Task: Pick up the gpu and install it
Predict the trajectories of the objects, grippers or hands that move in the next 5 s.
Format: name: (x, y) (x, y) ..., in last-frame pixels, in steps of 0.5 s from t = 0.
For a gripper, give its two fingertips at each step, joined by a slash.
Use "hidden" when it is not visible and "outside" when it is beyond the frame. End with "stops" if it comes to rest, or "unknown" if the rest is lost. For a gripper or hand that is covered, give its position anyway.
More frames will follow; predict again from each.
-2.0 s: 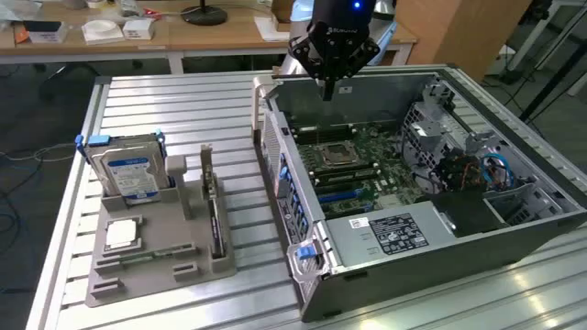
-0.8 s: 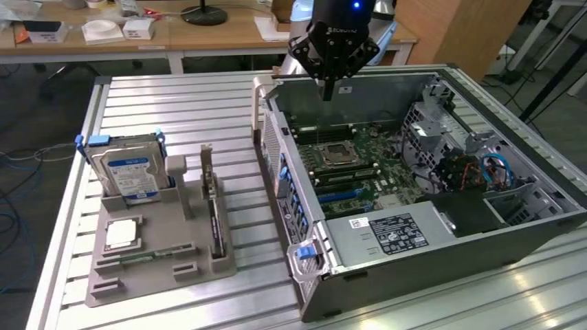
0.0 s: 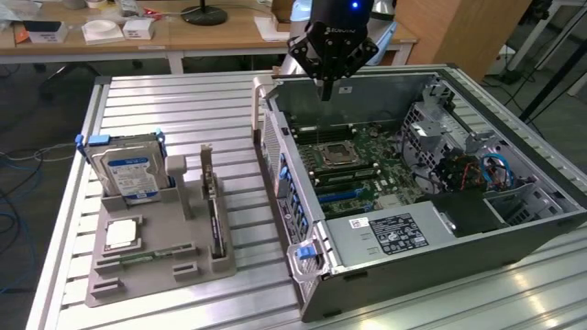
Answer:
gripper: (323, 97)/(322, 97) (320, 97)/(320, 97) (317, 98)/(316, 98) (313, 98)/(313, 98) (310, 98)/(309, 98) (306, 98)/(305, 98) (302, 98)/(302, 98) (299, 99)/(299, 99) (296, 99)/(296, 99) (293, 99)/(293, 99) (291, 99)/(290, 99)

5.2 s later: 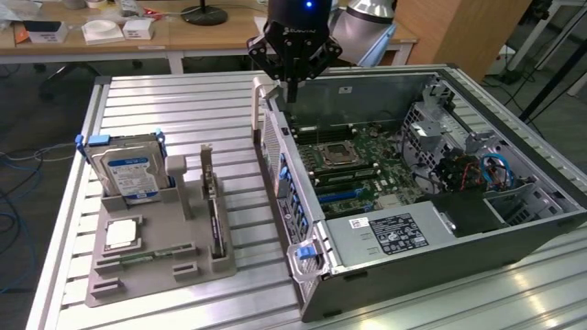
gripper: (289, 99)/(289, 99) (286, 99)/(286, 99) (284, 99)/(284, 99) (282, 99)/(282, 99) (280, 100)/(280, 100) (277, 100)/(277, 100) (273, 100)/(273, 100) (268, 100)/(267, 100) (261, 101)/(260, 101) (254, 103)/(253, 103) (246, 105)/(246, 105)

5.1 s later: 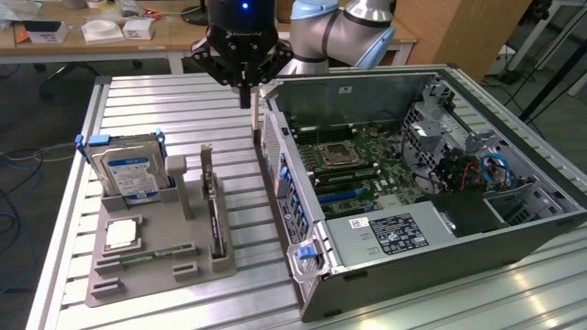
gripper: (245, 105)/(244, 105) (237, 107)/(237, 107) (230, 109)/(230, 109) (222, 113)/(222, 113) (214, 115)/(213, 115) (206, 116)/(205, 116) (204, 116)/(204, 116) (204, 116)/(204, 116) (204, 116)/(203, 116) (211, 116)/(196, 117) (216, 119)/(192, 120)

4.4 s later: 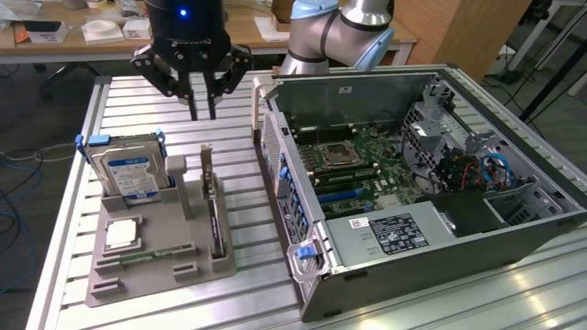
gripper: (209, 116)/(198, 117) (216, 118)/(192, 119) (216, 124)/(193, 125) (219, 138)/(195, 139) (220, 149)/(196, 150) (220, 154)/(197, 155) (221, 158)/(198, 160) (221, 162)/(199, 164) (222, 166)/(199, 168) (222, 171)/(200, 172) (222, 175)/(201, 176)

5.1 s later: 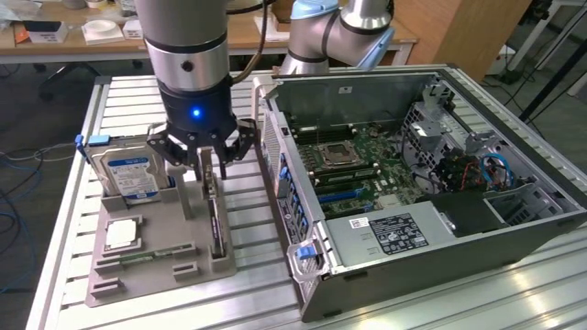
gripper: (222, 175)/(201, 177) (223, 180)/(202, 181) (223, 185)/(202, 187) (223, 190)/(202, 192) (222, 197)/(201, 199) (222, 204)/(201, 206) (223, 209)/(202, 211) (223, 213)/(203, 215) (224, 216)/(204, 218) stops

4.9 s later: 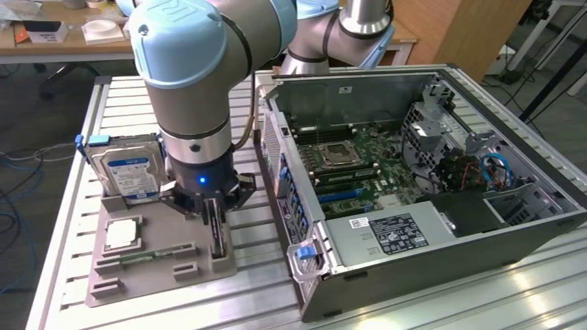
graphics card: (213, 204) (212, 200) (211, 196) (211, 192) (210, 188) (209, 180) (208, 171) (206, 162) (205, 150) (203, 137) (201, 126)
gripper: (225, 218)/(205, 220) (221, 219)/(210, 220) (220, 216)/(209, 217) (219, 207)/(208, 209) (218, 199)/(206, 200) (217, 190)/(205, 191) (215, 180)/(203, 181) (214, 169)/(201, 170) (213, 157)/(199, 158) (211, 145)/(197, 146) (210, 131)/(195, 132)

